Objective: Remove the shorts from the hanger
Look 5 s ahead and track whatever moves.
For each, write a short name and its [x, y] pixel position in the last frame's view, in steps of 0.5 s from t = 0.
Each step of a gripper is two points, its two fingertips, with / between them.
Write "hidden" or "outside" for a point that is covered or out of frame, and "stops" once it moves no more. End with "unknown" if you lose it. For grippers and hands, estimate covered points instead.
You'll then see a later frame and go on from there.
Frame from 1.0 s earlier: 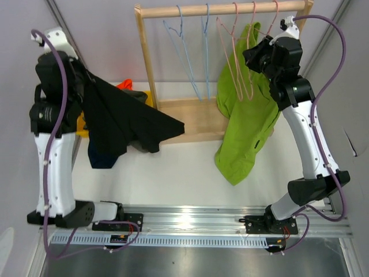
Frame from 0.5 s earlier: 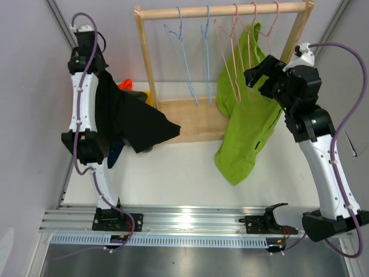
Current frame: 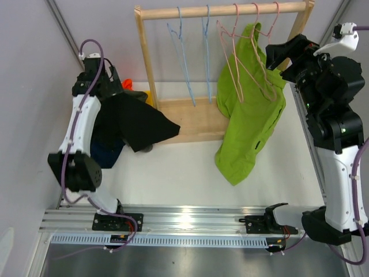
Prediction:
lime green shorts: [248, 108] [248, 108] [248, 108] [248, 108] [247, 106] [248, 106] [248, 115] [247, 123] [247, 126] [240, 135] [226, 143]
pink wire hanger: [268, 58] [268, 58] [268, 58] [267, 58] [270, 57] [275, 56] [275, 64] [273, 70] [271, 70] [273, 69] [277, 61]
robot's left gripper: [97, 96]/[118, 90] [111, 120]/[133, 115] [111, 125]/[133, 120] [113, 127]/[135, 123] [124, 126]/[145, 125] [177, 127]/[193, 141] [237, 129]/[251, 148] [257, 131]/[268, 146] [263, 145]/[263, 145] [246, 191]/[246, 191] [244, 158]/[244, 158]
robot's right gripper: [268, 47]/[292, 56] [263, 49]/[278, 56] [262, 49]/[275, 55] [265, 51]/[273, 54] [266, 53]/[266, 53] [271, 53]/[272, 53] [278, 61]/[278, 61] [268, 74]/[268, 74] [268, 72]/[268, 72] [269, 78]/[269, 78] [282, 87]/[282, 87]

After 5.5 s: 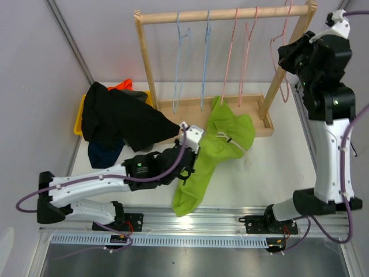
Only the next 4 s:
lime green shorts: [212, 151] [171, 150] [138, 136] [119, 120] [115, 123] [116, 130] stops
robot's left gripper: [198, 152]/[198, 152] [150, 139]/[150, 139] [99, 99]/[99, 99] [74, 39]/[74, 39] [100, 85]/[113, 82] [89, 80]/[111, 72] [86, 119]/[109, 112] [100, 145]/[121, 141] [102, 145]/[123, 142]
robot's right gripper: [283, 49]/[283, 49] [274, 53]/[274, 54] [264, 75]/[283, 87] [264, 91]/[283, 102] [267, 101]/[286, 112] [270, 102]/[289, 113] [264, 118]/[283, 124] [253, 133]/[271, 134] [251, 136]/[269, 135]

